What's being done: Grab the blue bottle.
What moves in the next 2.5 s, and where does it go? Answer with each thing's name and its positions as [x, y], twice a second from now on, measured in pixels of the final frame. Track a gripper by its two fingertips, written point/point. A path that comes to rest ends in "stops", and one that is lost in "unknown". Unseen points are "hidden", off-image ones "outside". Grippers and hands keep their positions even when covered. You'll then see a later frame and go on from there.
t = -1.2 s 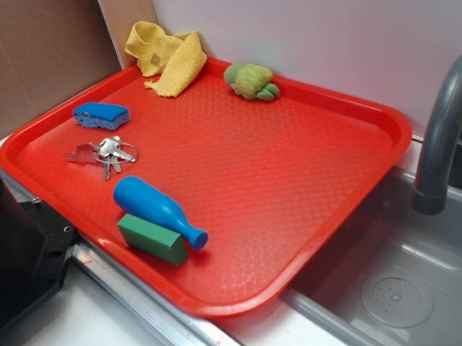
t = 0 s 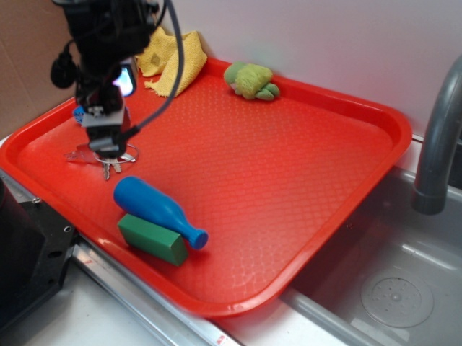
blue bottle: [158, 210] [158, 210] [162, 208] [167, 213] [167, 225] [184, 197]
green block: [152, 239] [152, 239] [154, 240] [175, 253] [207, 271] [209, 270]
robot's right gripper: [135, 104]/[128, 150] [150, 143]/[126, 186] [141, 178]/[110, 223] [150, 213]/[114, 261] [128, 239]/[106, 282] [156, 179]/[156, 208]

